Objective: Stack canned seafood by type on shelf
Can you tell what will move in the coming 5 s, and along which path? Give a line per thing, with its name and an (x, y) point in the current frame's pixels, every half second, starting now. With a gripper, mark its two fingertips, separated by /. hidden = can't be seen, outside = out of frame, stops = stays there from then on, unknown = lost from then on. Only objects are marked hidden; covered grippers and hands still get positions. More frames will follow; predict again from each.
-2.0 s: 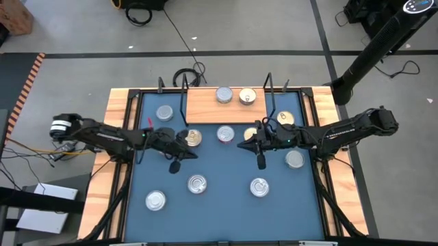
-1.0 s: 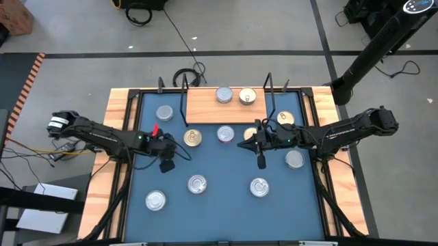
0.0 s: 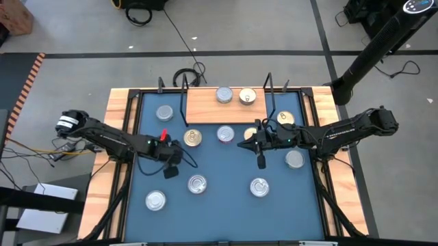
silver can with pink label: hidden (191, 161) (214, 162) (223, 165) (226, 165) (227, 165) (227, 166) (228, 173) (227, 173) stops
robot's left gripper: (177, 158)/(177, 159) (193, 167)/(193, 167) (216, 168)/(216, 168) (226, 173)/(225, 175) (225, 169)/(224, 174) (224, 171)/(224, 171) (225, 171)/(225, 171) (230, 177)/(230, 177) (226, 173)/(226, 173) (225, 170)/(225, 170) (225, 169)/(225, 170)

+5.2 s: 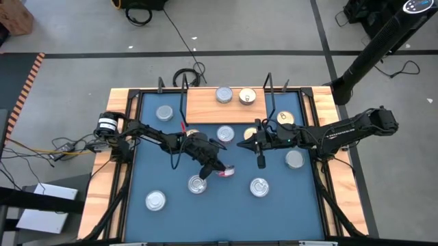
silver can with pink label: (226, 171) (225, 176) (224, 180) stops

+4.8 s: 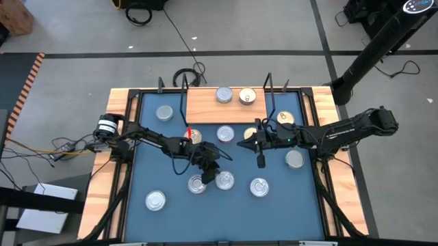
silver can with pink label: (224, 180) (224, 180) (225, 180) (222, 180) (220, 178) (221, 174) (221, 170) stops
robot's left gripper: (219, 167)/(220, 173) (221, 168)/(222, 174) (221, 169)/(221, 173) (221, 170)/(221, 171) (221, 169)/(221, 169) (221, 165)/(221, 165) (221, 160)/(221, 160) stops
robot's right gripper: (237, 145)/(237, 145) (237, 145)/(237, 144) (237, 145)/(237, 145) (237, 145)/(237, 145) (237, 145)/(237, 145) (237, 145)/(237, 145) (237, 145)/(237, 145) (238, 151)/(238, 149) (235, 173)/(235, 163) (226, 178)/(225, 167) (225, 172)/(225, 164)

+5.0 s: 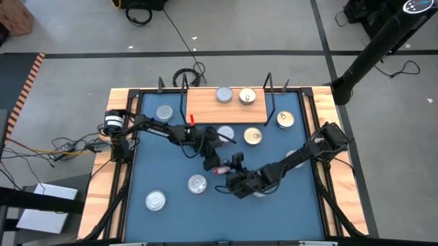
silver can with pink label: (222, 167) (223, 164) (227, 153) (215, 128) (210, 115) (203, 112) (202, 110) (202, 111) (202, 110) (202, 109) (202, 104)
robot's left gripper: (219, 160)/(219, 160) (221, 156)/(221, 158) (216, 142)/(216, 149) (209, 156)/(208, 160) (208, 159)/(207, 162) stops
robot's right gripper: (225, 172)/(225, 164) (227, 170)/(227, 164) (231, 157)/(232, 151) (217, 132)/(218, 126) (214, 119)/(214, 114) (205, 115)/(206, 110) (205, 116)/(207, 108) (207, 120)/(209, 109) (205, 122)/(207, 115) (203, 123)/(203, 122) (204, 113)/(204, 113)

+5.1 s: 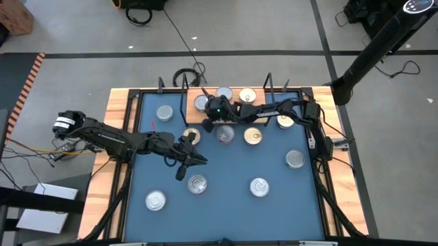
robot's left gripper: (207, 161)/(207, 163) (208, 146)/(208, 147) (203, 121)/(203, 121) (205, 110)/(205, 110) (204, 105)/(204, 105) (203, 102)/(203, 102) (205, 99)/(205, 99) (216, 115)/(216, 115) (211, 146)/(211, 146) (203, 172)/(203, 172) (201, 177)/(200, 178)
robot's right gripper: (204, 112)/(204, 112) (211, 106)/(211, 106) (225, 121)/(225, 121) (231, 130)/(231, 130) (231, 132)/(231, 132) (231, 131)/(231, 131) (231, 131)/(231, 131) (232, 133)/(232, 132) (233, 140)/(233, 140) (238, 154)/(238, 153) (238, 158)/(238, 157)

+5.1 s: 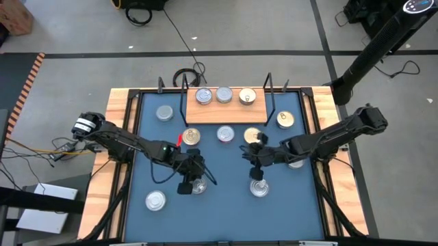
plain silver can: (294, 159) hidden hidden hidden hidden hidden (285, 156) hidden (278, 159) (272, 157) (264, 156)
robot's left gripper: (201, 177)/(200, 179) (209, 180)/(209, 180) (213, 169)/(213, 169) (214, 168)/(214, 168) (215, 167)/(215, 167) (215, 166)/(215, 167) (213, 165)/(213, 165) stops
robot's right gripper: (243, 158)/(243, 156) (276, 158)/(280, 155) (284, 160)/(290, 156) (284, 160)/(287, 158) (270, 165)/(270, 164) (286, 158)/(286, 158) (294, 160)/(294, 160) (278, 163)/(278, 163) (292, 161)/(292, 161) (273, 165)/(274, 165) (282, 159)/(283, 159)

